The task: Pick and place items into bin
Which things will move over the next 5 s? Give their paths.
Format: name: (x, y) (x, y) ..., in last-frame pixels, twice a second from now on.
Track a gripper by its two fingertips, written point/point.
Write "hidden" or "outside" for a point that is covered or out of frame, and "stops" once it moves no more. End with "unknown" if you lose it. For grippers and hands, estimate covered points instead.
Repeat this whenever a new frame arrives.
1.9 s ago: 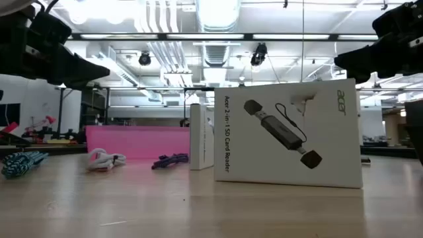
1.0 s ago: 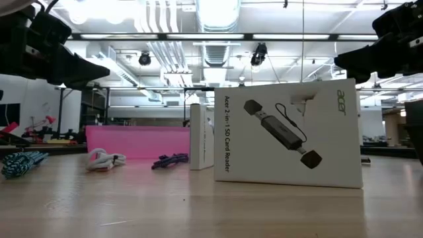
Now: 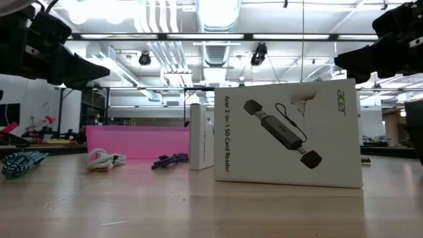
robot's left gripper: (104, 77)/(103, 76) (104, 77)/(103, 76) (104, 77)/(103, 76) (104, 77)/(103, 76) (104, 77)/(103, 76) (104, 77)/(103, 76) (104, 77)/(103, 76) (104, 77)/(103, 76) (104, 77)/(103, 76) (104, 77)/(103, 76) (109, 37)/(108, 36)
robot's right gripper: (337, 59)/(334, 60) (337, 59)/(334, 60) (337, 59)/(334, 60) (337, 59)/(334, 60) (337, 59)/(334, 60) (337, 59)/(334, 60) (337, 59)/(334, 60) (337, 59)/(334, 60) (337, 58)/(334, 60) (337, 54)/(334, 55) (336, 38)/(334, 40)

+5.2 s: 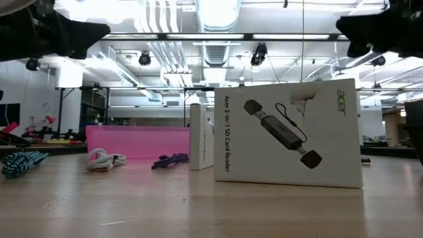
robot's right gripper: (337, 20)/(335, 22) (321, 16)/(318, 21) outside/(294, 7) (304, 56)/(301, 62) (312, 107)/(309, 108) (321, 140)/(317, 137) (329, 154)/(327, 152) (326, 160)/(323, 158) (328, 161)/(326, 160) (327, 160)/(327, 160) (316, 151)/(316, 151)

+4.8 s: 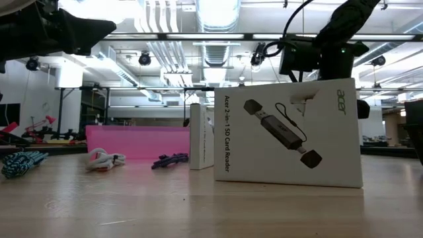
black coiled cable: hidden hidden hidden hidden (229, 94) (223, 75) (221, 71) (219, 68) (206, 64) (203, 74) (201, 72)
robot's left gripper: (116, 32)/(115, 32) (116, 32)/(115, 32) (116, 32)/(115, 32) (116, 32)/(115, 32) (116, 32)/(115, 32) (116, 28)/(115, 27) (122, 19)/(120, 18) (151, 36)/(153, 33) (173, 43)/(179, 40) (181, 55)/(187, 53) (181, 60)/(188, 58)
robot's right gripper: (321, 155)/(320, 155) (312, 143)/(311, 143) (287, 121)/(286, 121) (256, 106)/(256, 106) (236, 97)/(236, 97) (222, 81)/(222, 81) (221, 78)/(221, 78) (220, 75)/(220, 75) (204, 76)/(204, 76) (200, 85)/(200, 84) (198, 80)/(198, 79)

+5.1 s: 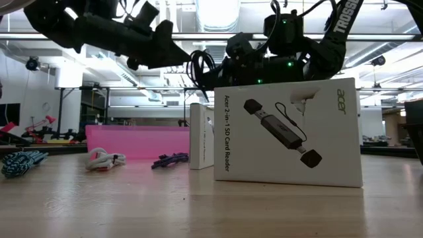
black coiled cable: (201, 71) (201, 71) (201, 71) (201, 73) (200, 74) (201, 74) (199, 75) (192, 80) (184, 89) (176, 98) (175, 109)
robot's left gripper: (181, 61)/(188, 58) (189, 58)/(194, 54) (195, 65)/(201, 62) (200, 63)/(206, 61) (202, 64)/(204, 64) (203, 64)/(203, 64) (197, 67)/(198, 67) (191, 71)/(191, 71) (177, 66)/(177, 66) (176, 89)/(176, 88) (187, 106)/(187, 106)
robot's right gripper: (198, 80)/(198, 79) (197, 78)/(197, 78) (197, 80)/(197, 80) (197, 84)/(197, 83) (197, 84)/(198, 83) (197, 83)/(198, 81) (204, 90)/(207, 83) (211, 100)/(214, 94) stops

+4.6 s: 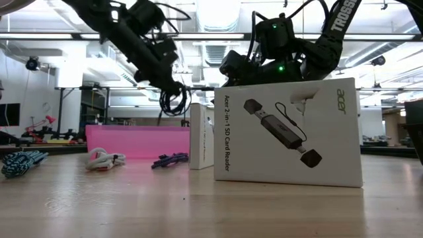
black coiled cable: (174, 100) (175, 112) (176, 123) (178, 129) (180, 132) stops
robot's left gripper: (177, 93)/(177, 93) (187, 110)/(188, 110) (183, 117)/(183, 117) (181, 118)/(182, 118) (179, 116)/(183, 117) (182, 96)/(185, 95) (189, 84)/(191, 83) (192, 69)/(193, 66) (179, 38)/(179, 33) (164, 35)/(164, 30) (163, 39)/(163, 34)
robot's right gripper: (212, 101)/(214, 96) (212, 101)/(214, 96) (215, 102)/(217, 97) (215, 101)/(217, 97) (218, 103)/(220, 99) (219, 103)/(221, 99) (227, 101)/(228, 97) (242, 98)/(243, 94) (227, 79)/(228, 76) (235, 52)/(229, 47) (235, 74)/(220, 69)

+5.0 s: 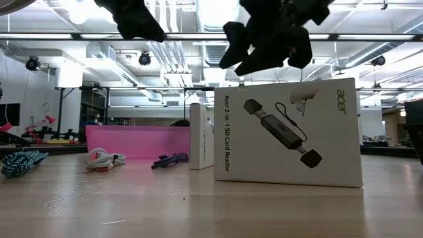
white card reader box: (206, 136) (206, 136) (206, 136) (206, 136) (204, 137) (202, 137) (209, 104) (227, 63) (280, 22) (358, 1) (411, 2)
robot's left gripper: (163, 39)/(163, 34) (161, 41)/(161, 36) (159, 43)/(159, 38) (158, 47)/(158, 43) (156, 53)/(156, 49) stops
robot's right gripper: (235, 74)/(220, 69) (226, 95)/(207, 92) (224, 110)/(204, 105) (223, 119)/(203, 114) (218, 118)/(205, 115) (215, 120)/(213, 120) (215, 93)/(213, 93) (238, 45)/(237, 46) (290, 6)/(290, 8) outside outside

